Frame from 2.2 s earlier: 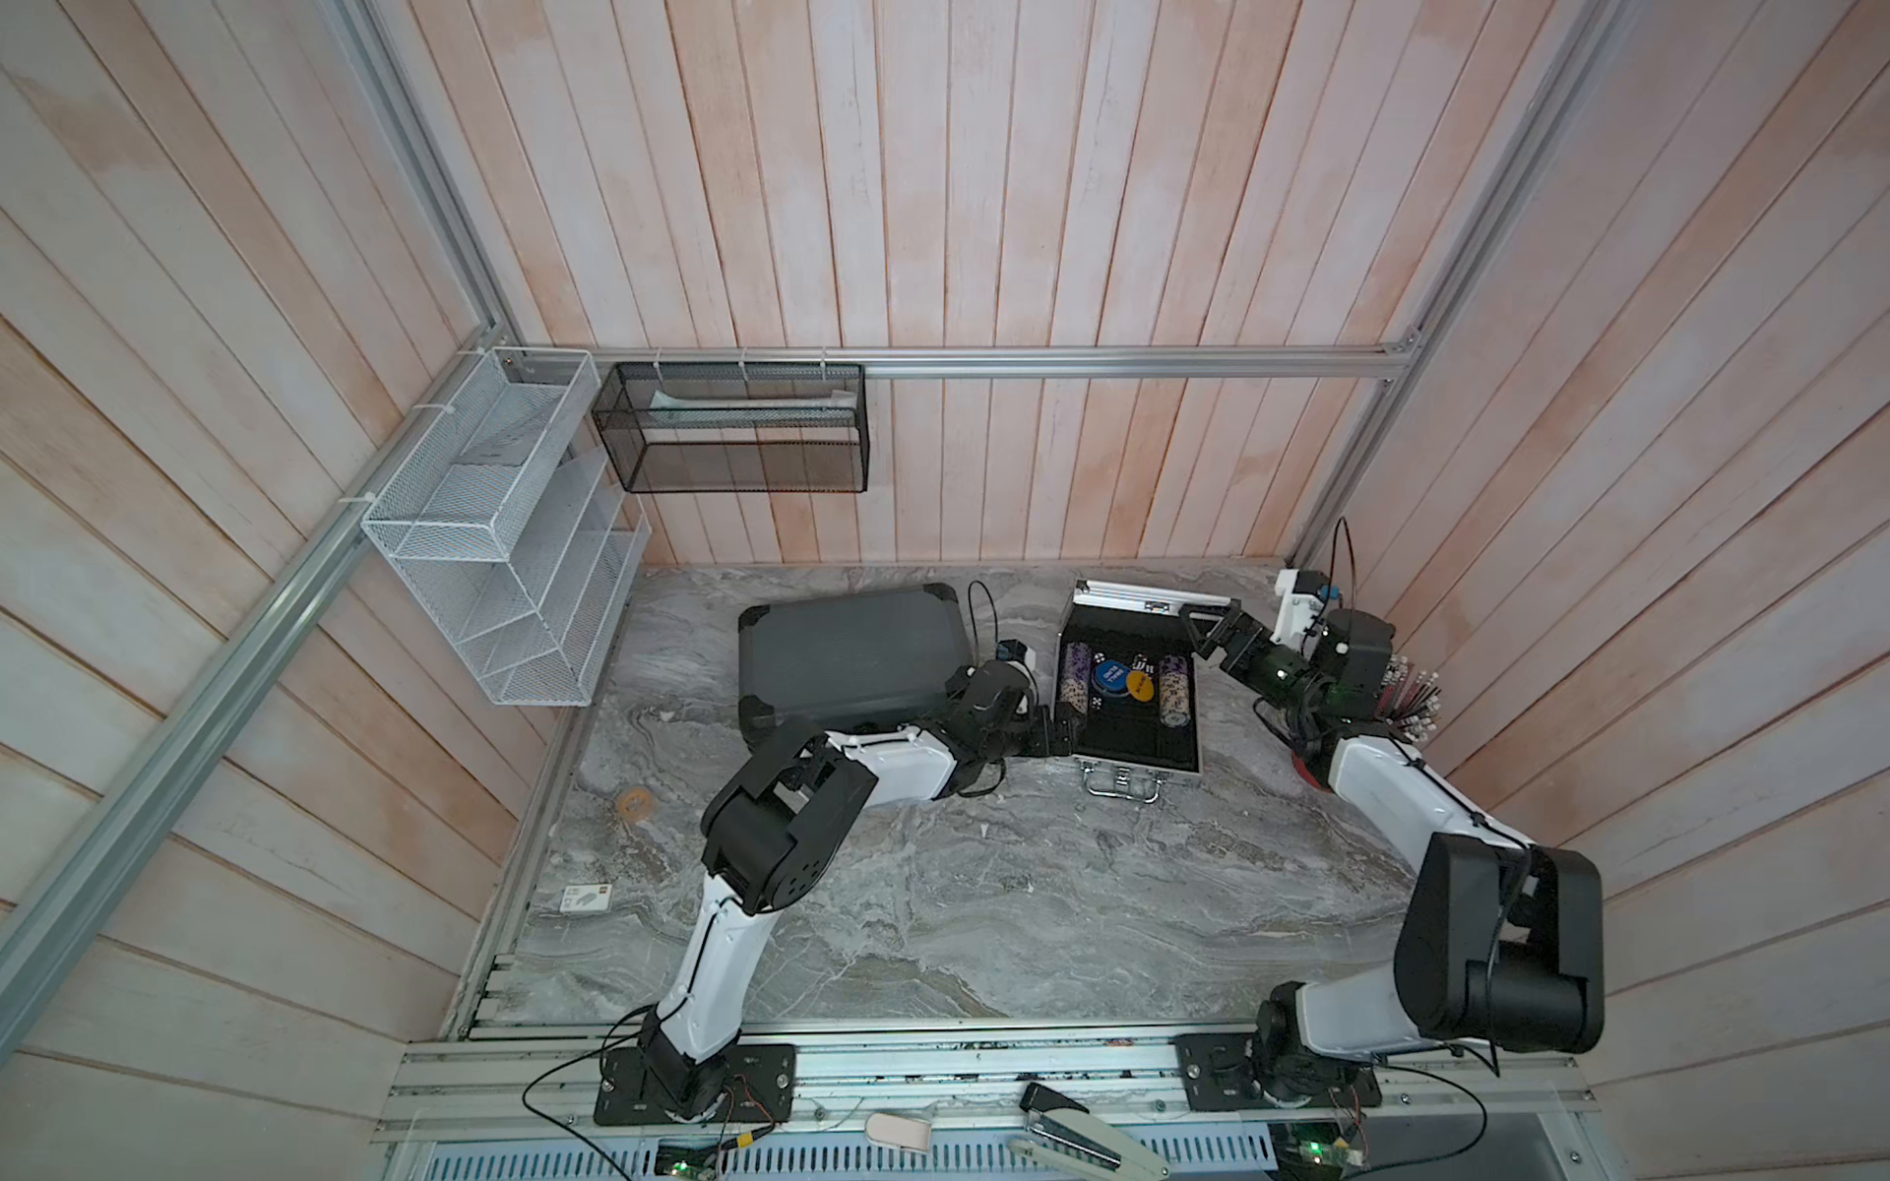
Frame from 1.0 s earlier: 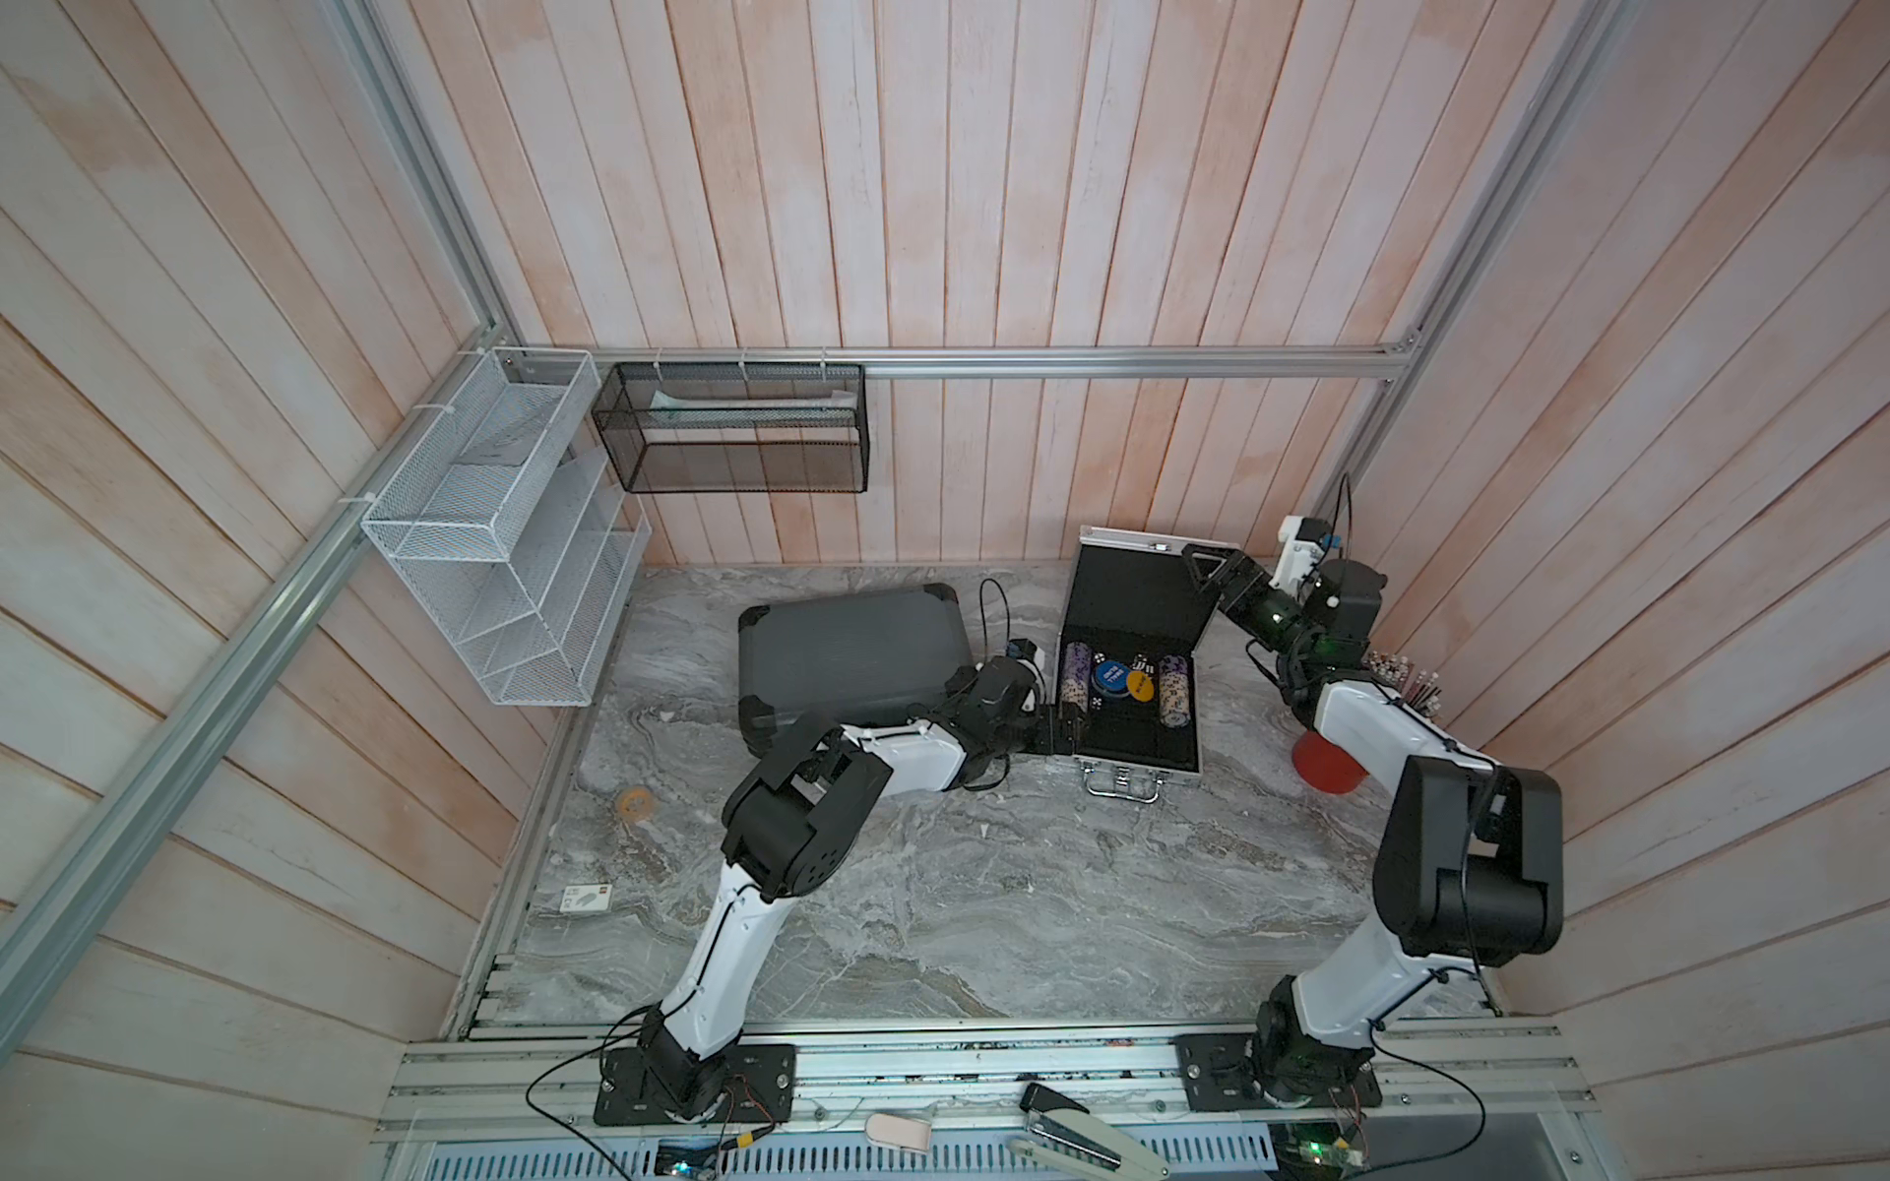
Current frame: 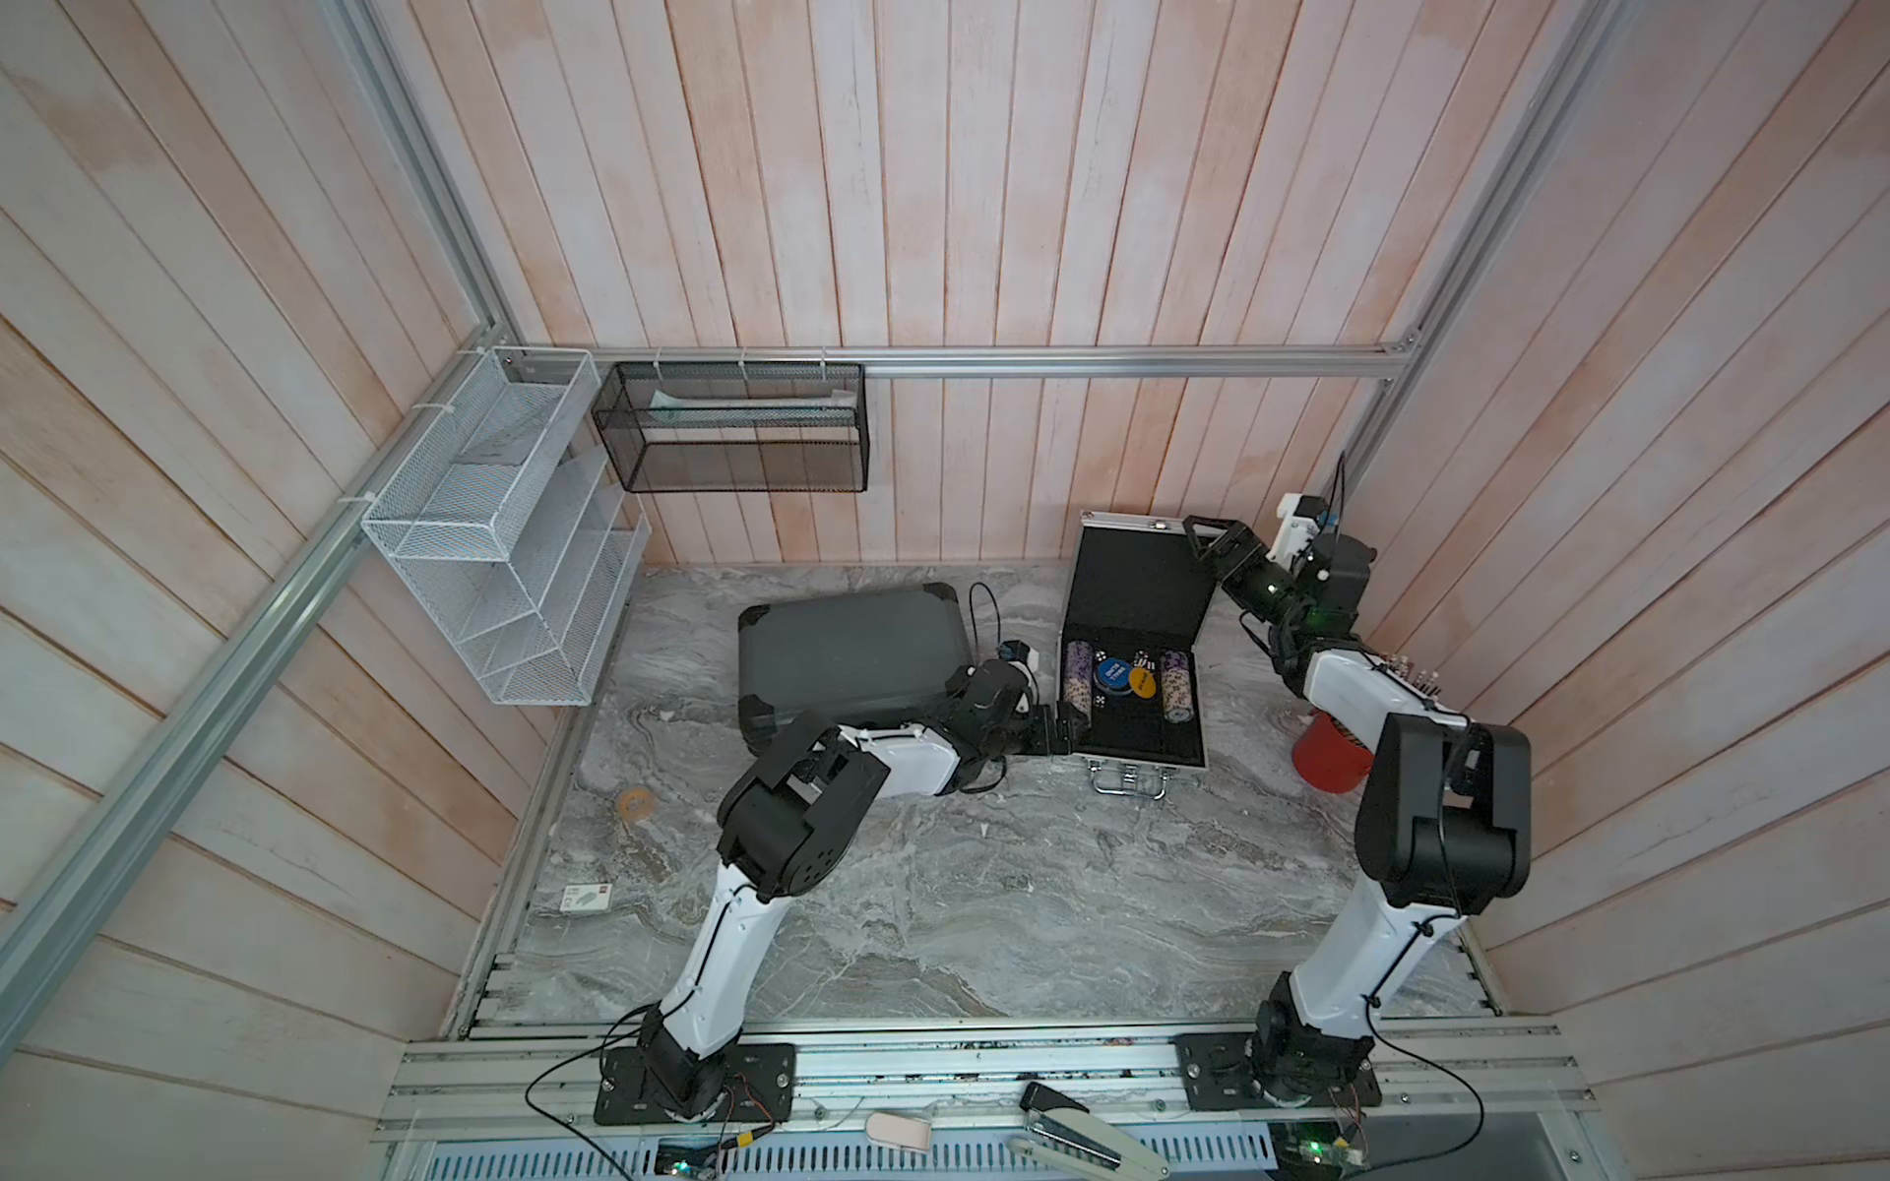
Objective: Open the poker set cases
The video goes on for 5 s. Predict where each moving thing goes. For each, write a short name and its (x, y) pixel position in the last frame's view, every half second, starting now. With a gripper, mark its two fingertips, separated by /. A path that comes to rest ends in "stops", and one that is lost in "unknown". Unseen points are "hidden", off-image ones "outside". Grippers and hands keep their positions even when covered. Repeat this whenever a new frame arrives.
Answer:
robot's left gripper: (1031, 721)/(1086, 721) (1024, 727)/(1081, 724) (1008, 716)/(1069, 713) (993, 715)/(1055, 711) (942, 706)/(1006, 699) (880, 701)/(945, 686) (806, 704)/(871, 679) (739, 720)/(802, 684) (700, 732)/(755, 690) (721, 741)/(773, 703) (742, 732)/(785, 706)
robot's right gripper: (1188, 520)/(1215, 551) (1189, 519)/(1214, 549) (1183, 528)/(1209, 557) (1175, 529)/(1202, 557) (1144, 551)/(1174, 574) (1105, 573)/(1139, 592) (1057, 598)/(1093, 609) (985, 643)/(1019, 651) (962, 655)/(996, 665) (950, 664)/(983, 672) (946, 670)/(971, 673)

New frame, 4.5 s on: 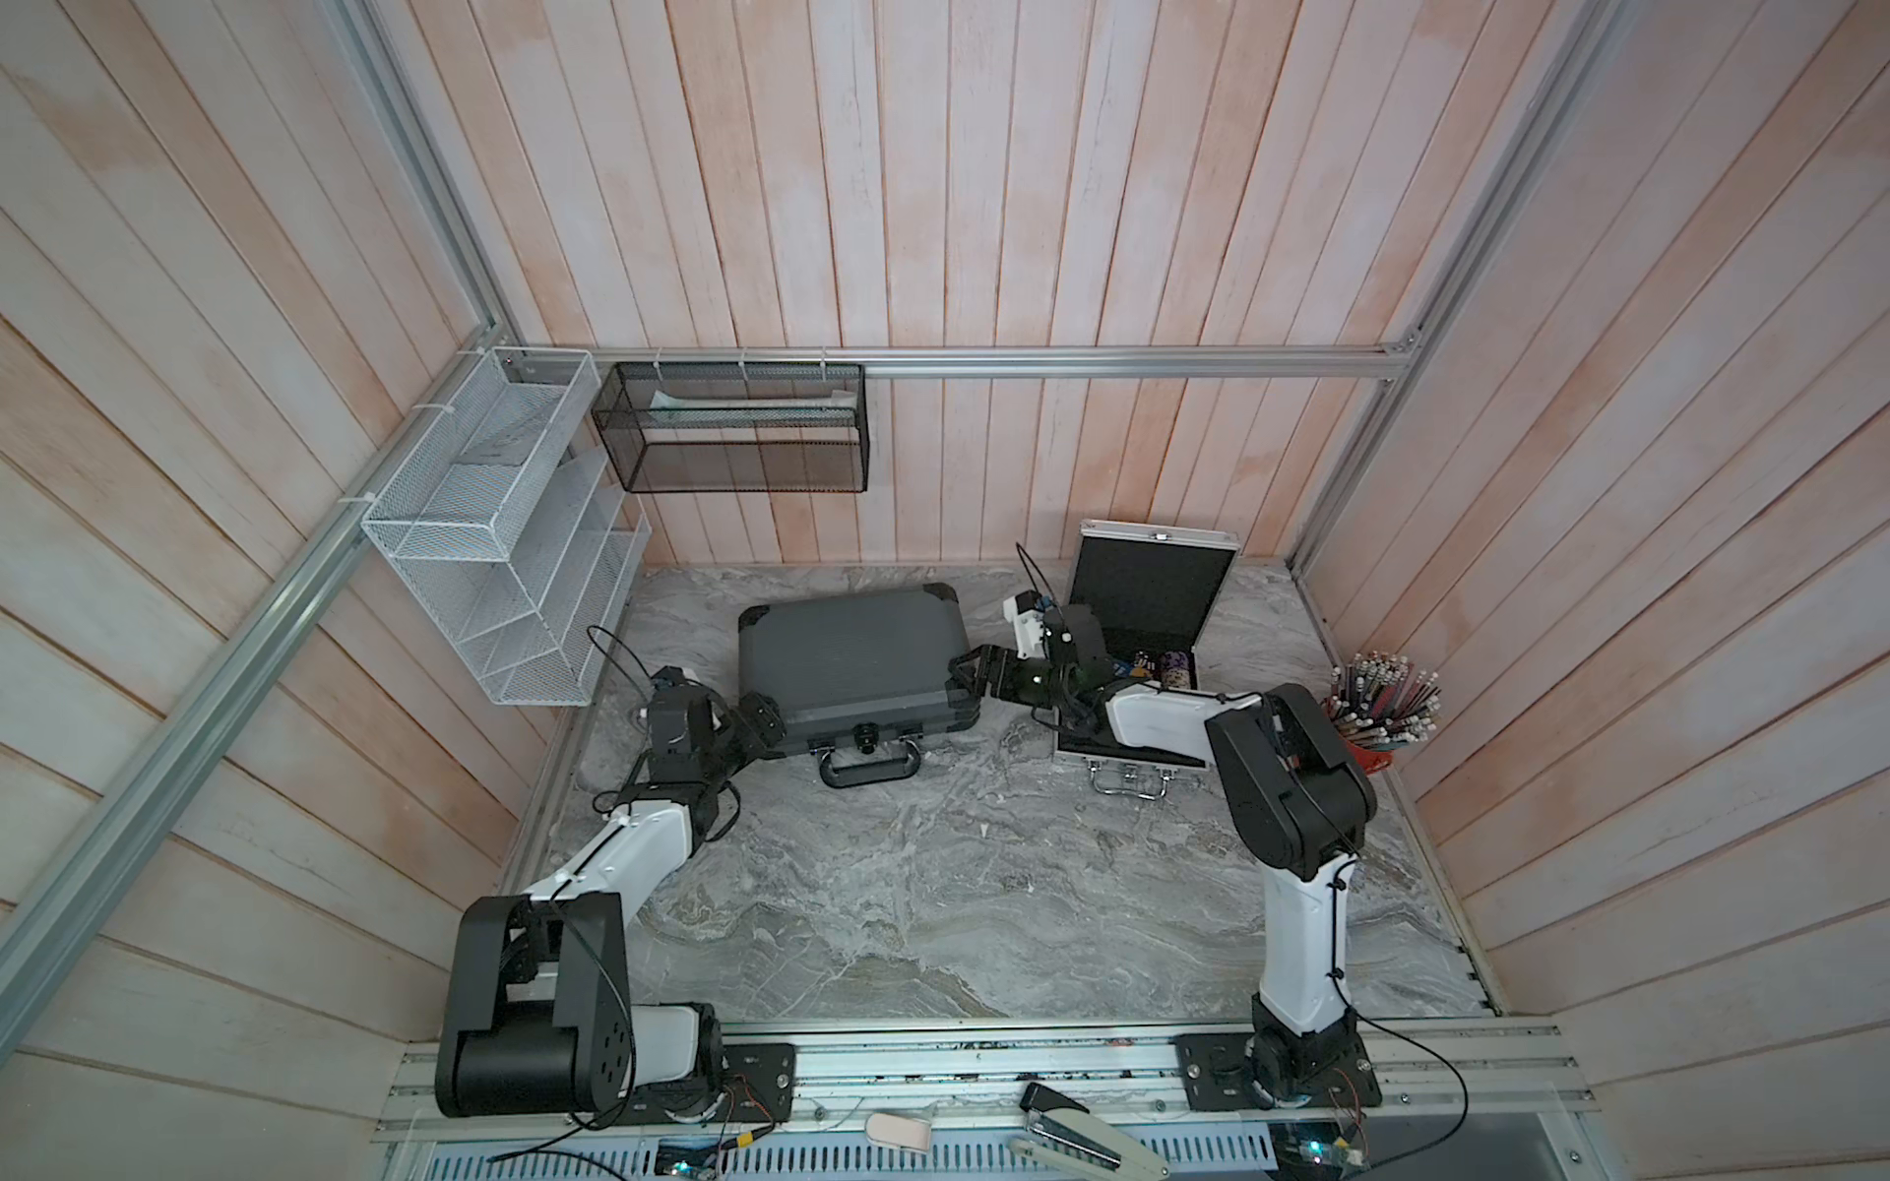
robot's left gripper: (722, 741)/(774, 704) (743, 732)/(785, 707) (747, 733)/(787, 710) (748, 734)/(787, 710) (765, 737)/(806, 713) (727, 717)/(783, 684) (728, 711)/(780, 679) (746, 706)/(789, 684) (759, 713)/(802, 693) (773, 726)/(817, 707) (772, 737)/(828, 715)
robot's right gripper: (950, 665)/(982, 673) (947, 670)/(971, 673) (952, 671)/(972, 672) (954, 679)/(974, 680) (944, 687)/(980, 690) (949, 667)/(989, 673) (939, 655)/(970, 661) (945, 656)/(967, 660) (958, 671)/(979, 673) (975, 683)/(997, 685) (974, 699)/(1005, 701)

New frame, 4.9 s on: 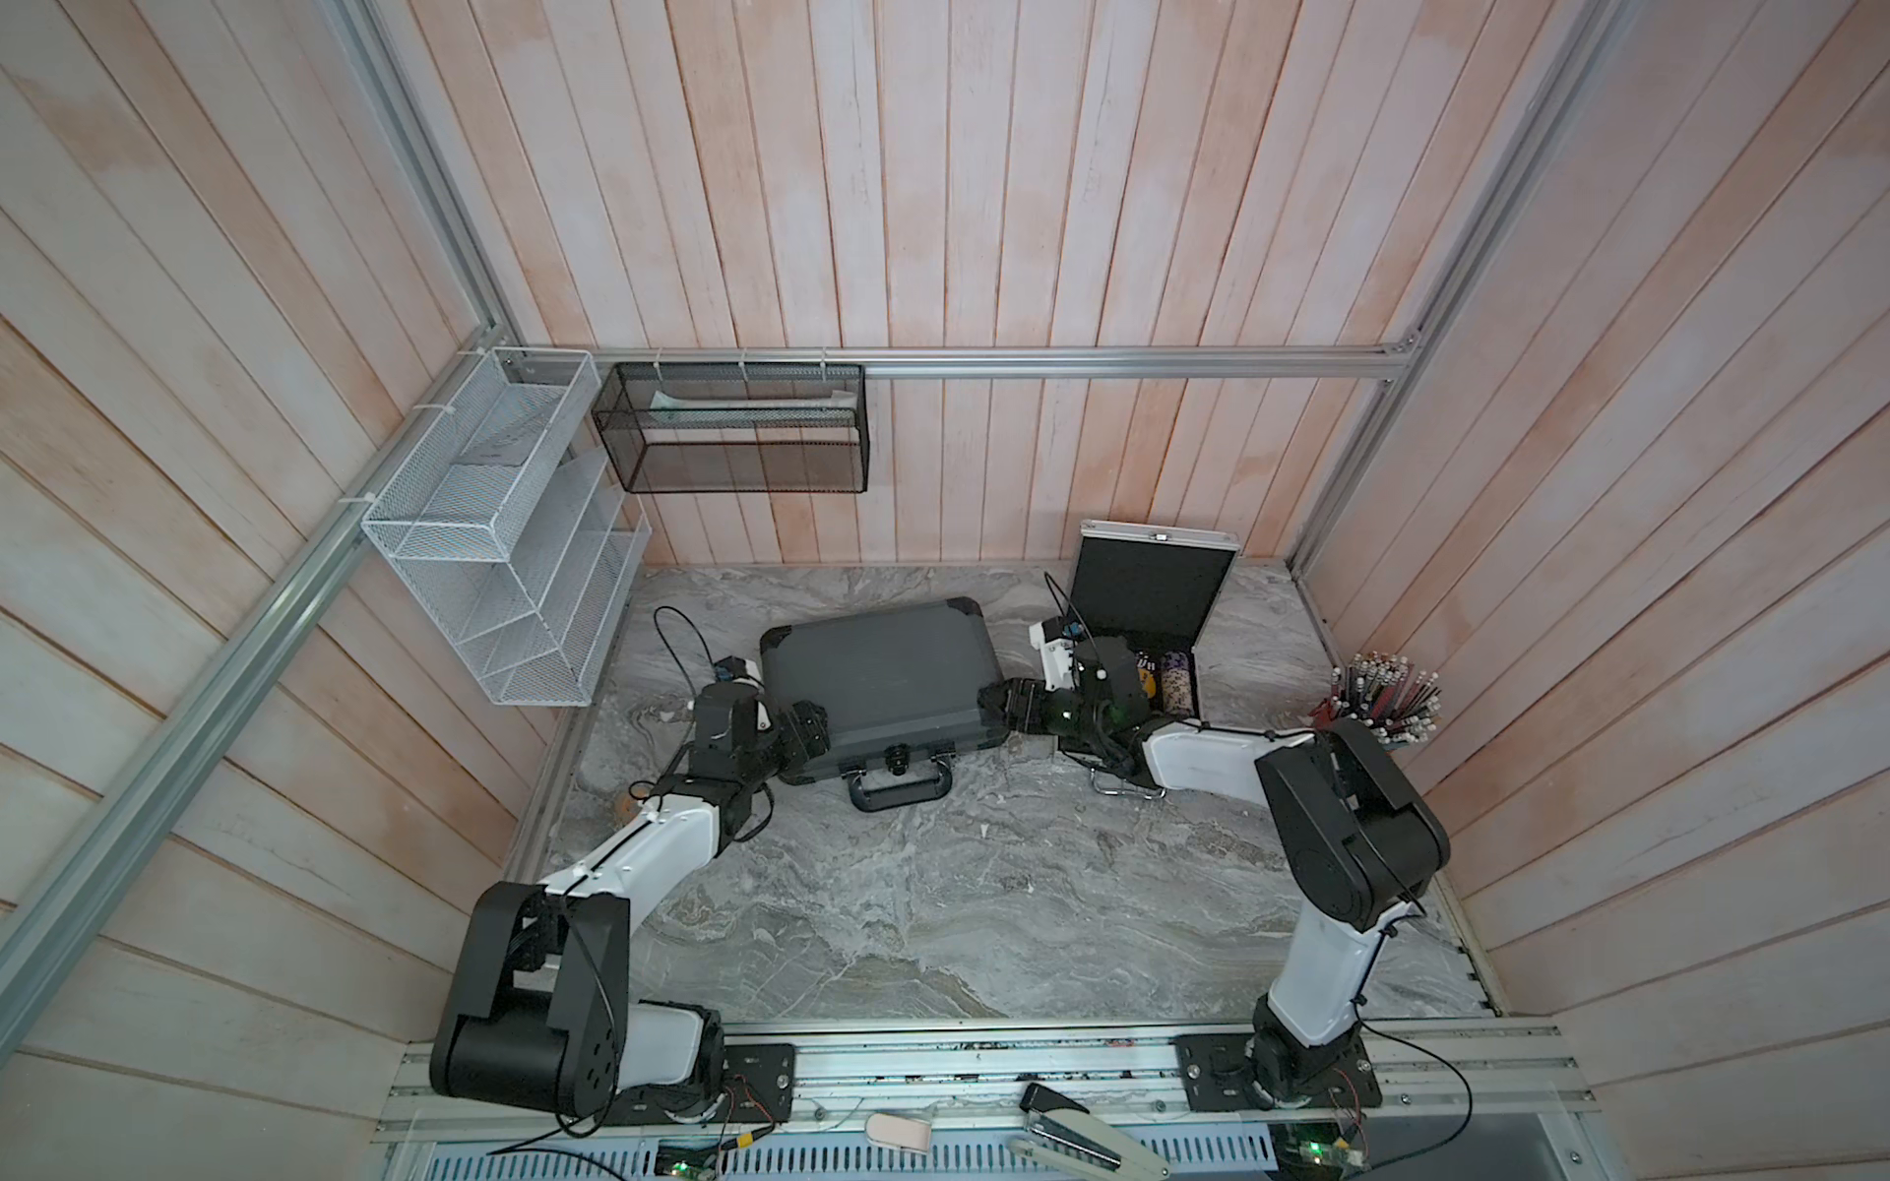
robot's left gripper: (773, 736)/(827, 714) (773, 737)/(836, 713) (790, 772)/(854, 748) (792, 805)/(852, 775) (800, 815)/(856, 782) (804, 827)/(852, 792) (824, 841)/(863, 805) (845, 835)/(876, 795) (860, 827)/(878, 791) (875, 812)/(884, 788) (878, 800)/(884, 780)
robot's right gripper: (978, 696)/(1004, 698) (974, 729)/(1012, 729) (949, 782)/(985, 780) (940, 784)/(971, 791) (925, 766)/(950, 776) (917, 767)/(937, 780) stops

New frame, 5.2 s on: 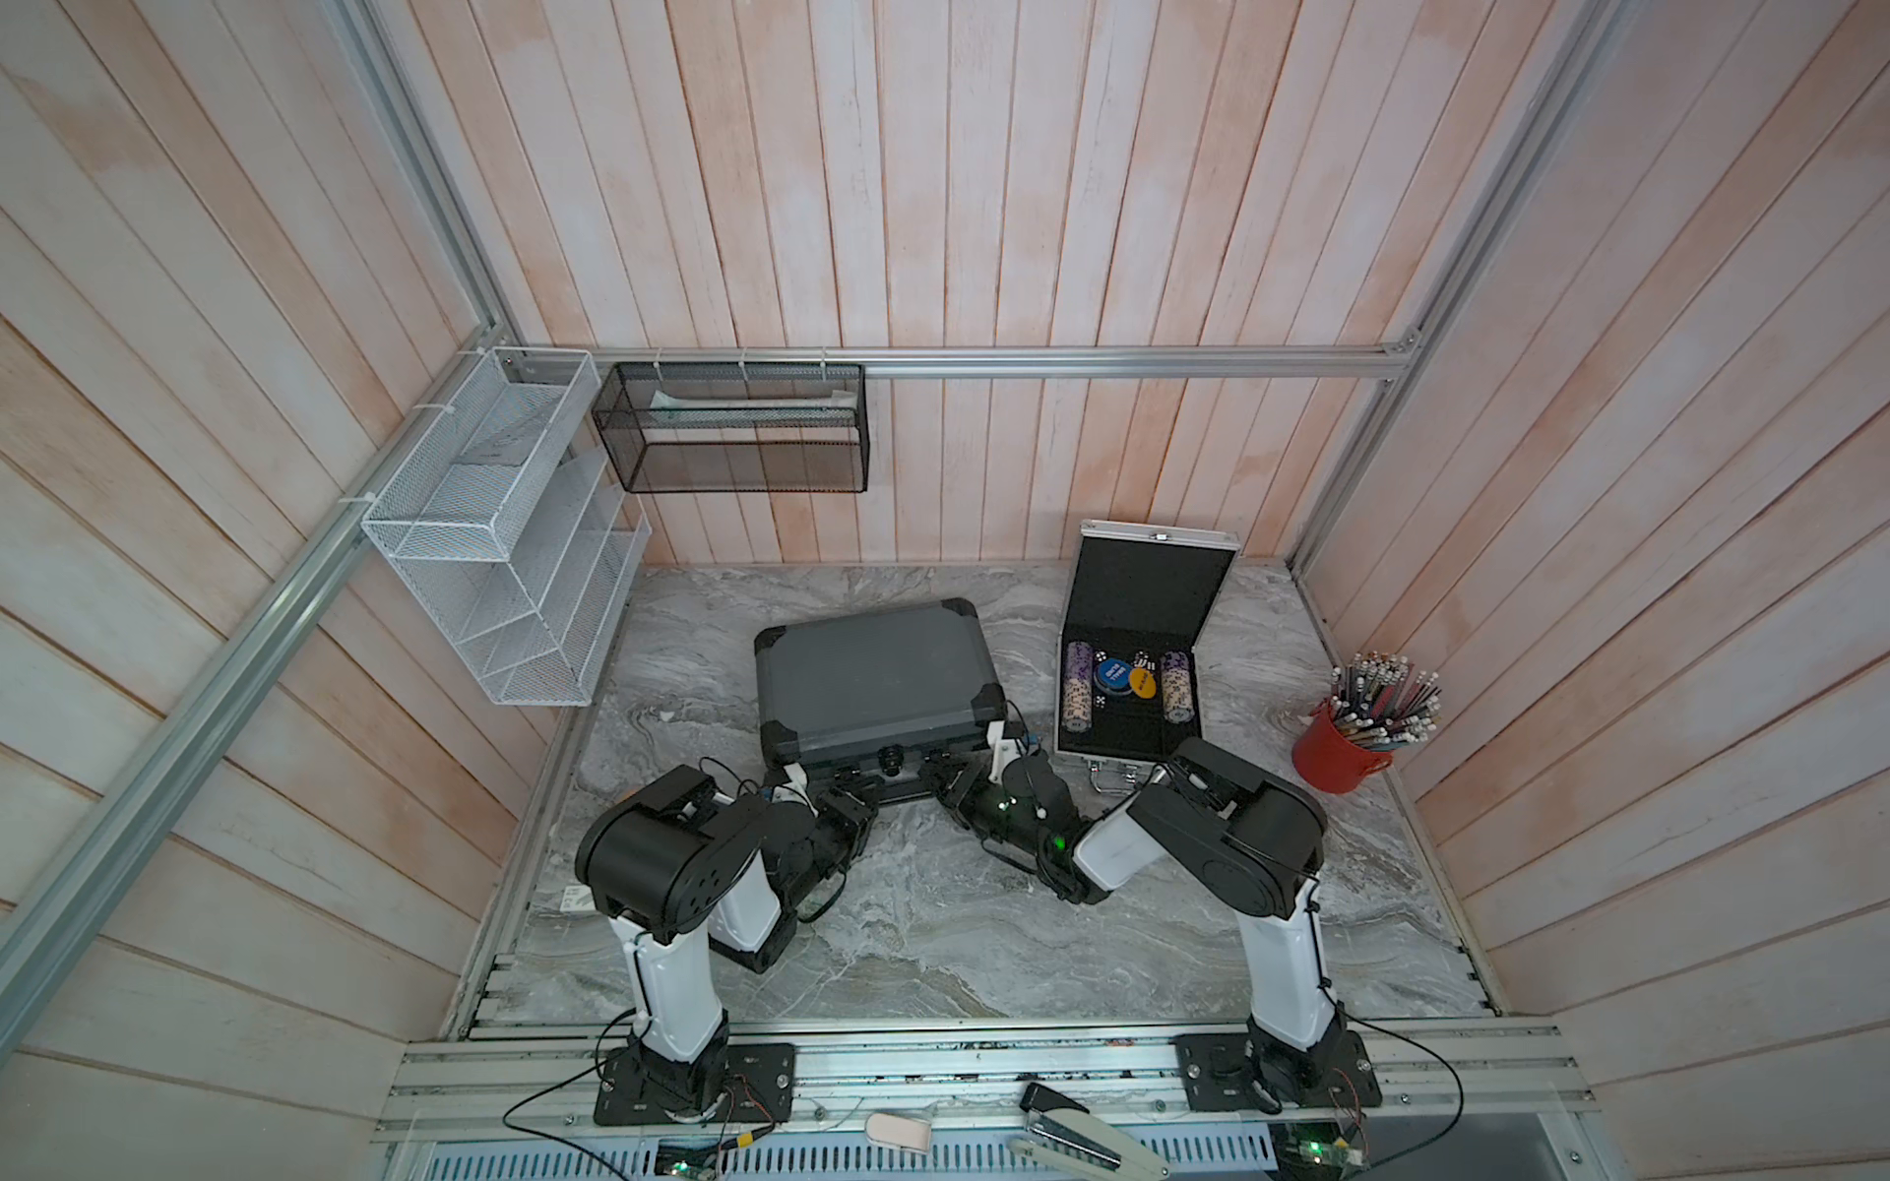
robot's right gripper: (920, 771)/(926, 778) (921, 771)/(927, 778) (913, 776)/(932, 789) (903, 779)/(933, 793) (889, 763)/(912, 771) stops

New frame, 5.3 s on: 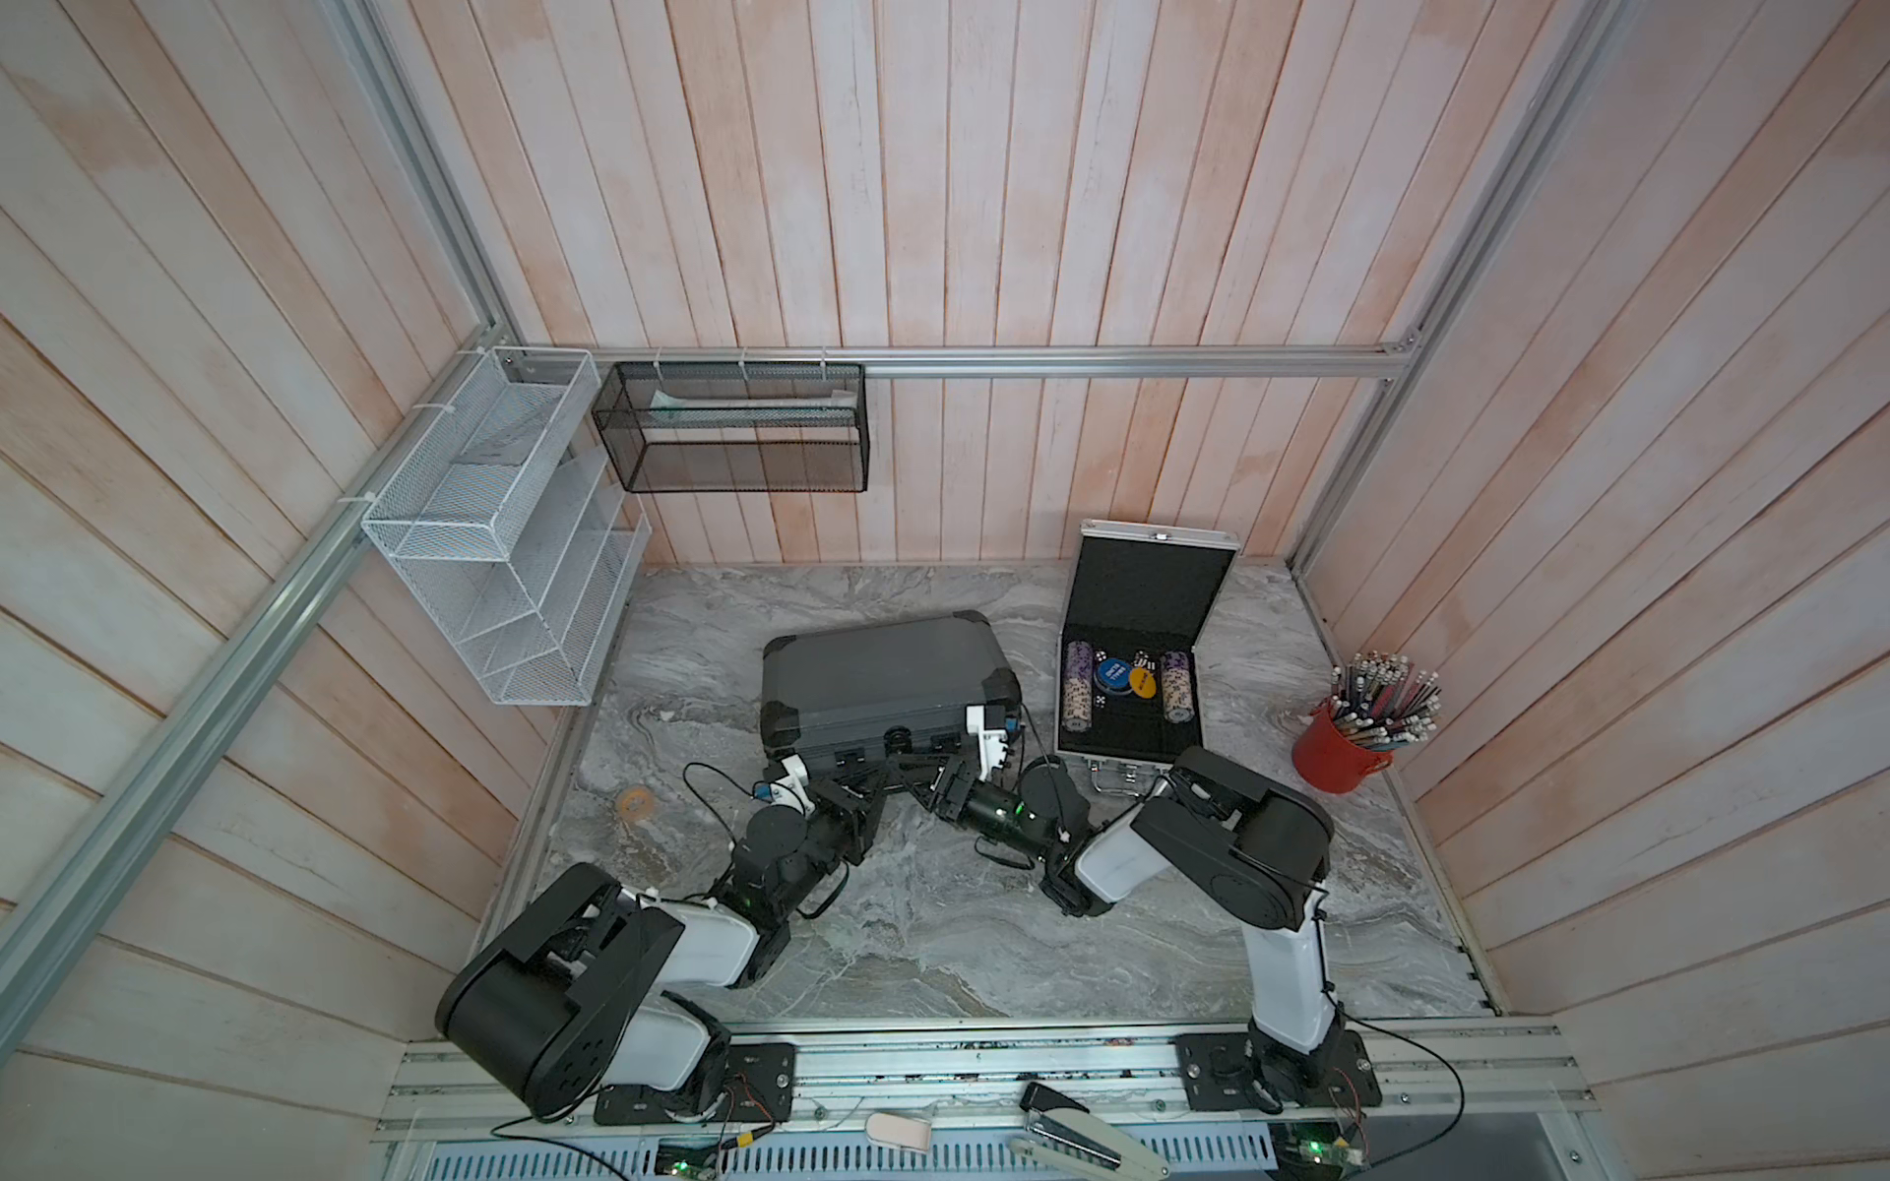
robot's left gripper: (888, 775)/(888, 767) (887, 776)/(886, 768) (891, 777)/(891, 768) (892, 771)/(891, 763) (897, 768)/(896, 760) (889, 784)/(889, 775) (882, 814)/(882, 804) (873, 823)/(878, 792) (853, 848)/(869, 802) (840, 852)/(868, 803) (799, 826)/(838, 778)
robot's right gripper: (888, 761)/(902, 773) (887, 764)/(902, 774) (888, 765)/(904, 774) (891, 760)/(905, 770) (896, 774)/(910, 786) (918, 778)/(946, 782) (933, 775)/(973, 773) (932, 779)/(973, 774) (925, 795)/(966, 788) (912, 804)/(953, 790) (884, 821)/(927, 797)

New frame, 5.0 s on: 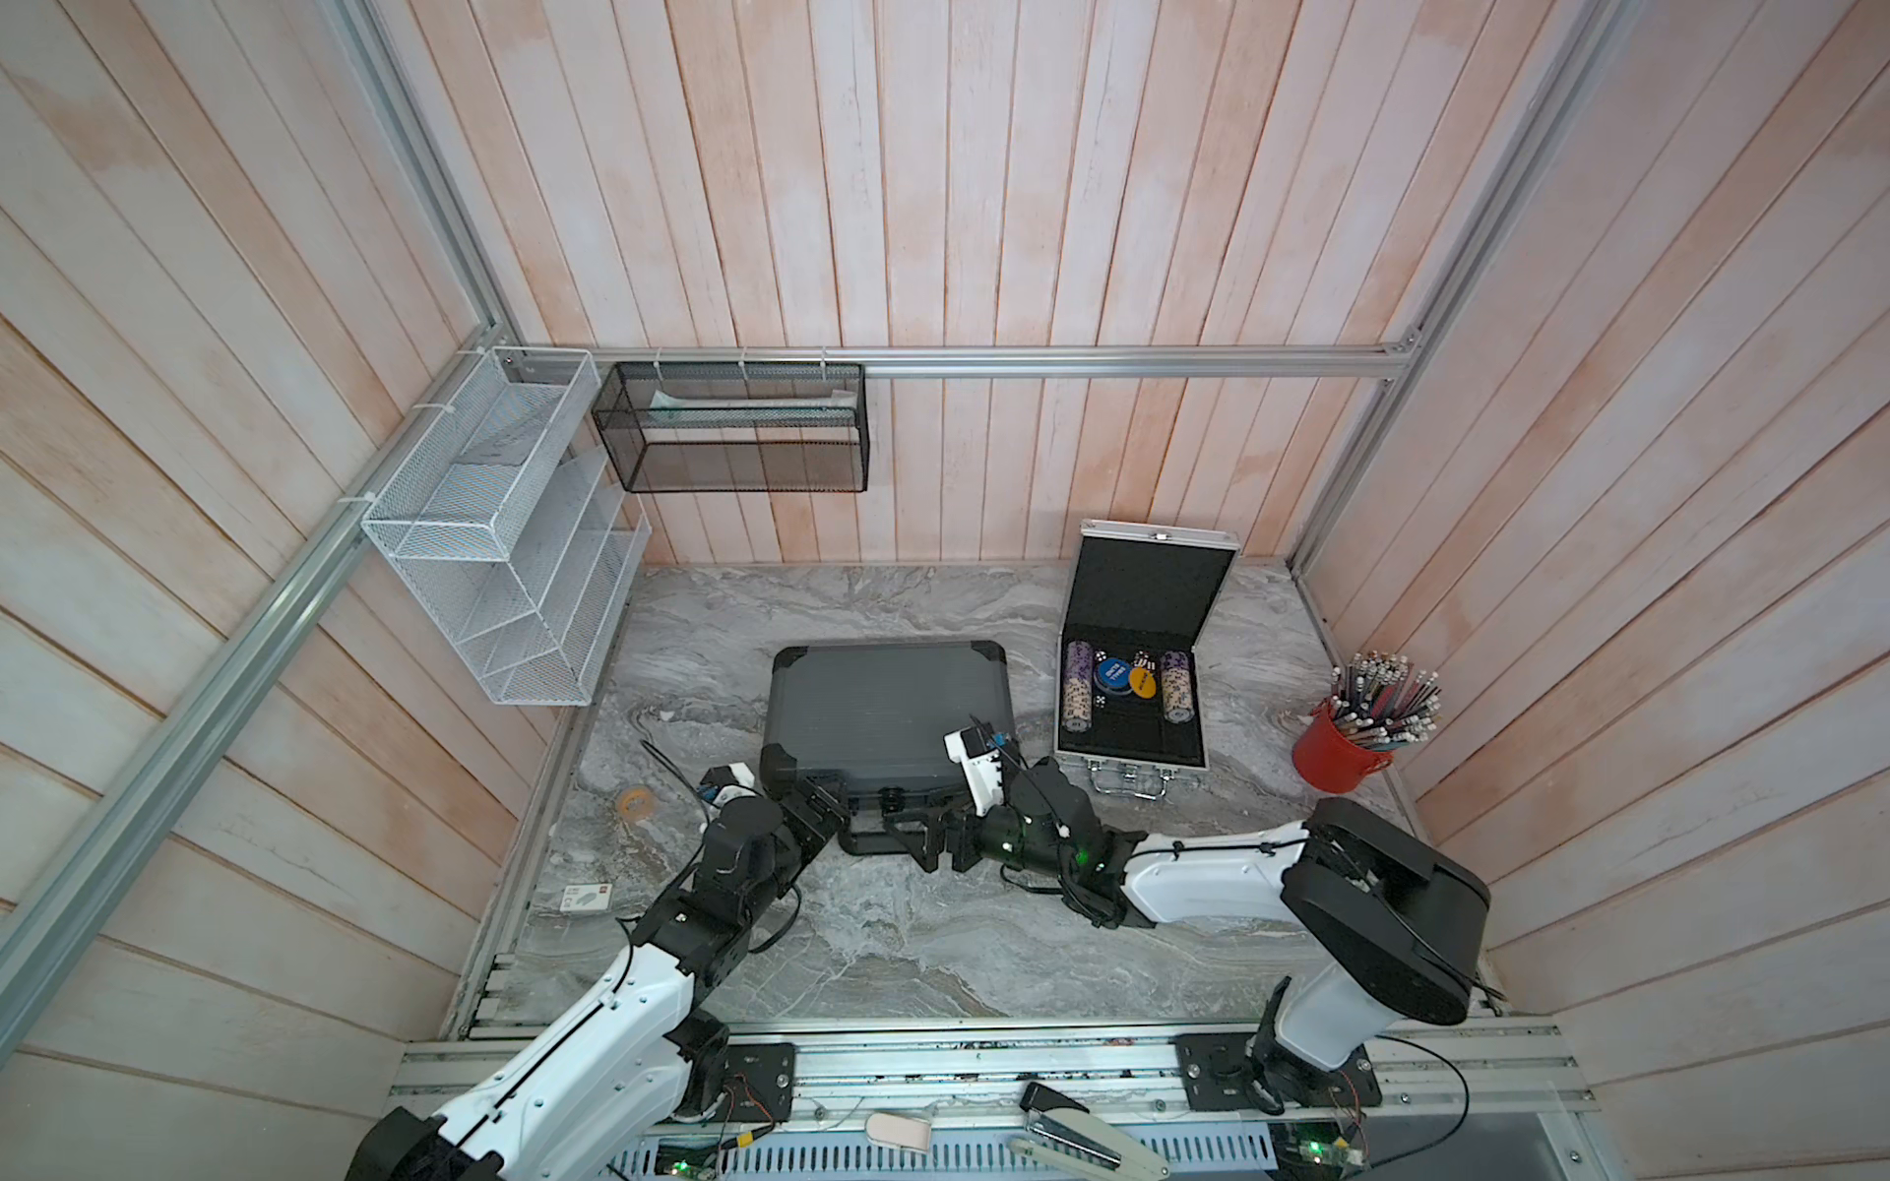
robot's left gripper: (804, 828)/(842, 780) (769, 817)/(818, 773) stops
robot's right gripper: (886, 820)/(929, 797) (866, 836)/(912, 804) (863, 831)/(913, 799) (859, 833)/(909, 800) (859, 832)/(909, 799) (858, 835)/(906, 802) (855, 834)/(906, 802) (853, 835)/(906, 802) (851, 843)/(903, 808) stops

